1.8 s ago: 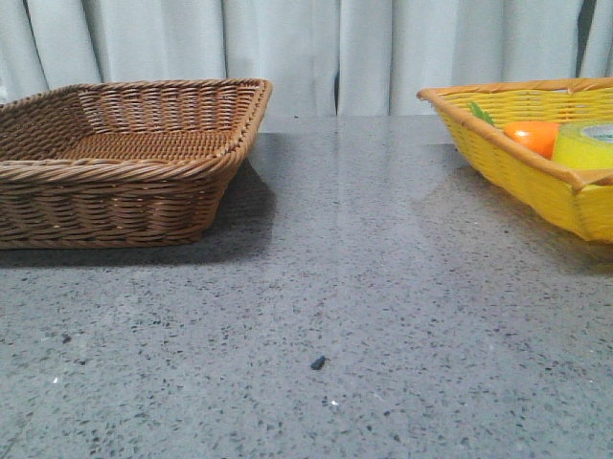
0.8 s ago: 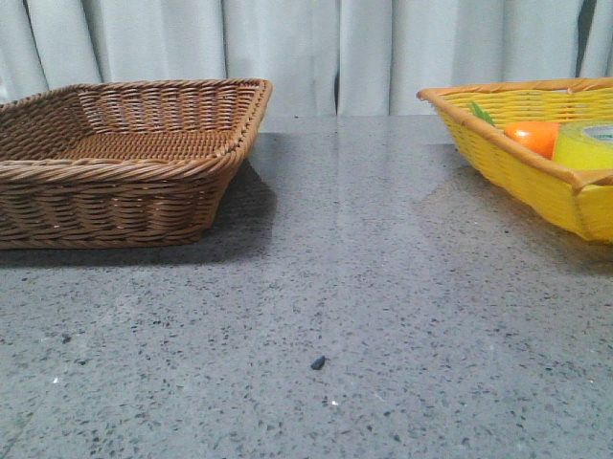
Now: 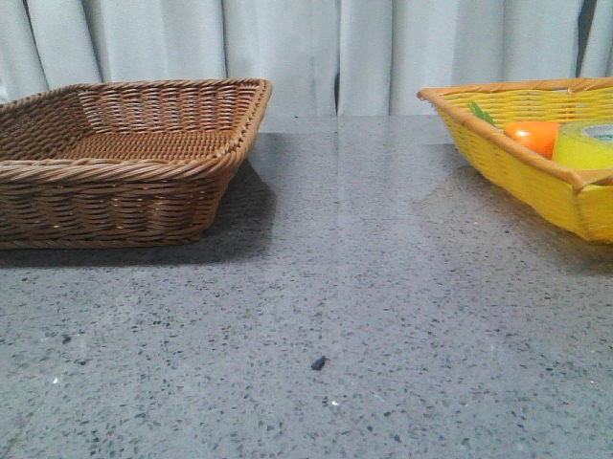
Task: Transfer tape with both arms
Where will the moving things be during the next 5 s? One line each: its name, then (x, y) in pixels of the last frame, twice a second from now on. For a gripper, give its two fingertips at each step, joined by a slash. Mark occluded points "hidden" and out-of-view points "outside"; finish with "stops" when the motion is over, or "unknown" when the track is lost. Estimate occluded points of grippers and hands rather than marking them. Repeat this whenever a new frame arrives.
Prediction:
yellow tape roll: (601, 156) (601, 156) (601, 156) (601, 156) (601, 156) (601, 156) (604, 157) (594, 83) (500, 44) (406, 120) (375, 186)
right gripper: outside outside outside outside outside (542, 155)/(601, 143) (552, 169)/(592, 162) (535, 98)/(562, 94) (419, 55)/(446, 52) (321, 137)/(348, 132) (297, 191)/(332, 186)

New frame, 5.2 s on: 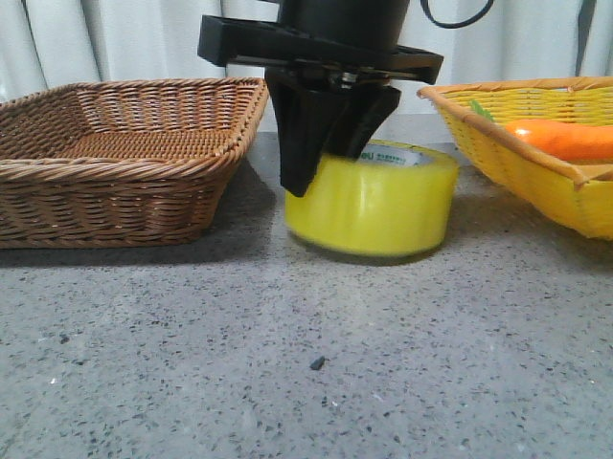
yellow tape roll: (371, 199) (371, 203) (370, 203) (370, 203) (370, 203) (362, 201) (370, 61) hidden (105, 69) (114, 136) (122, 151)
left gripper: outside outside outside (337, 80)/(433, 98) (383, 228)/(460, 251) (402, 228)/(434, 239) (418, 80)/(446, 90) outside (149, 90)/(177, 97) (146, 132)/(183, 140) (136, 113)/(187, 124)
right gripper: (295, 195)/(335, 189) (283, 139)/(332, 138) outside outside outside outside outside outside outside outside outside

